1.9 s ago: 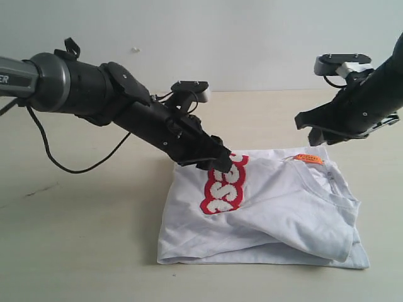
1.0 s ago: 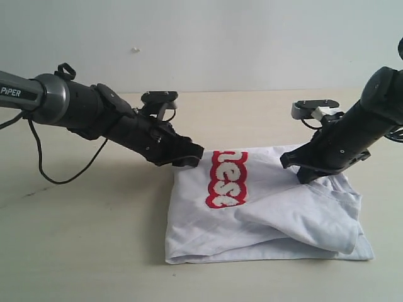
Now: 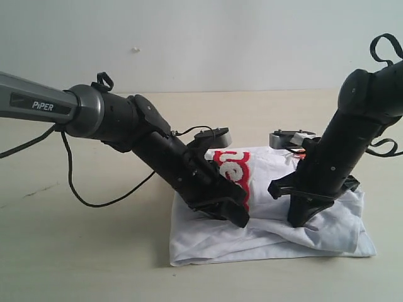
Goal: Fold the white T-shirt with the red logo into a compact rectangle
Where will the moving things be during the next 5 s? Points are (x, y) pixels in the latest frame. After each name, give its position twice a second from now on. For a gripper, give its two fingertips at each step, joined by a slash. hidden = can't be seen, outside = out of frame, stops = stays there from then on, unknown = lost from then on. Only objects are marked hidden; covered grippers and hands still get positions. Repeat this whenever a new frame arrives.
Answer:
white T-shirt with red logo: (268, 207) (253, 203) (253, 203) (245, 199) (225, 196) (217, 196) stops
robot's left gripper: (229, 223)/(248, 228) (199, 186)/(216, 190) (189, 171)/(205, 176) (186, 178)/(199, 182) (157, 177)/(170, 179) (149, 174)/(162, 177) (130, 150)/(131, 150) (82, 140)/(83, 140) (61, 137)/(62, 137) (59, 137)/(60, 137) (52, 131)/(52, 131)
robot's right gripper: (294, 225)/(295, 225) (309, 176)/(310, 176) (315, 174)/(315, 174) (306, 182)/(306, 182) (278, 176)/(279, 176) (273, 157)/(273, 157) (296, 119)/(297, 119) (336, 131)/(337, 131) (382, 126)/(382, 126) (389, 120)/(390, 120) (389, 121)/(390, 120)

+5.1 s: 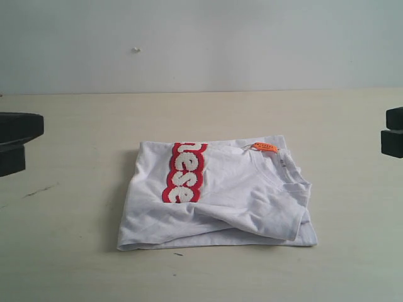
robot's left gripper: (41, 123)/(42, 124) outside outside outside outside outside stops
robot's right gripper: (389, 121)/(390, 120) (389, 121)/(390, 120) (389, 121)/(390, 120) (389, 121)/(390, 120) (389, 121)/(390, 120) (389, 121)/(390, 120) (389, 121)/(390, 120) (389, 121)/(390, 121) outside outside outside

